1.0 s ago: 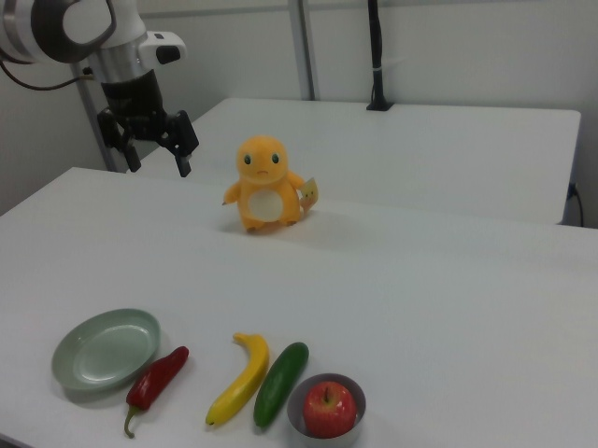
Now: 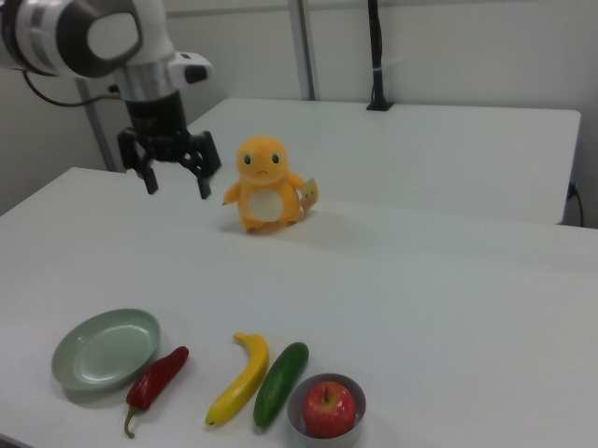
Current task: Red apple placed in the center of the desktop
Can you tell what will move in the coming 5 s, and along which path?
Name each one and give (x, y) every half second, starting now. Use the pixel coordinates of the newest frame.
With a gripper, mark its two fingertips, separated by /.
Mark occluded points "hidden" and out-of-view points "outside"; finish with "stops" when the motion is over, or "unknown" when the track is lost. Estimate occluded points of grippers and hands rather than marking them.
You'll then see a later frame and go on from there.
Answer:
red apple: (329, 410) (329, 410) (329, 410) (330, 410) (331, 410) (329, 411) (324, 390) (289, 331) (231, 245) (222, 236) (233, 256)
gripper: (205, 196)/(157, 192) (277, 249)/(221, 244) (320, 328)/(264, 328) (352, 381)/(293, 385) (364, 403)/(307, 411) (358, 410)/(305, 419) (355, 405)/(308, 413) (318, 304)/(270, 311) (255, 228)/(210, 232) (244, 229)/(209, 229) (252, 262)/(221, 261)

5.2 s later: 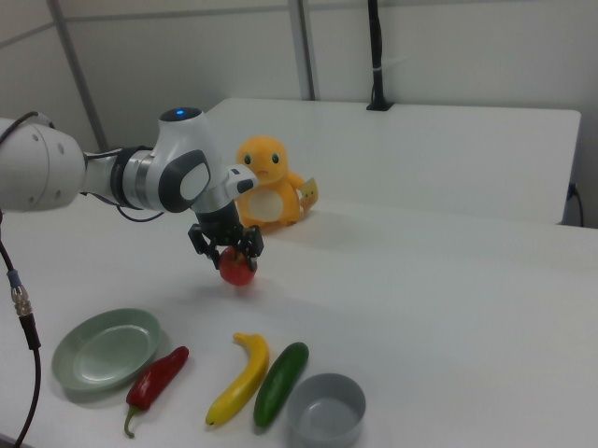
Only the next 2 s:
gripper: (253, 269)/(222, 268) (256, 266)/(218, 265) (255, 240)/(217, 240) (222, 184)/(178, 183) (179, 188)/(135, 178)

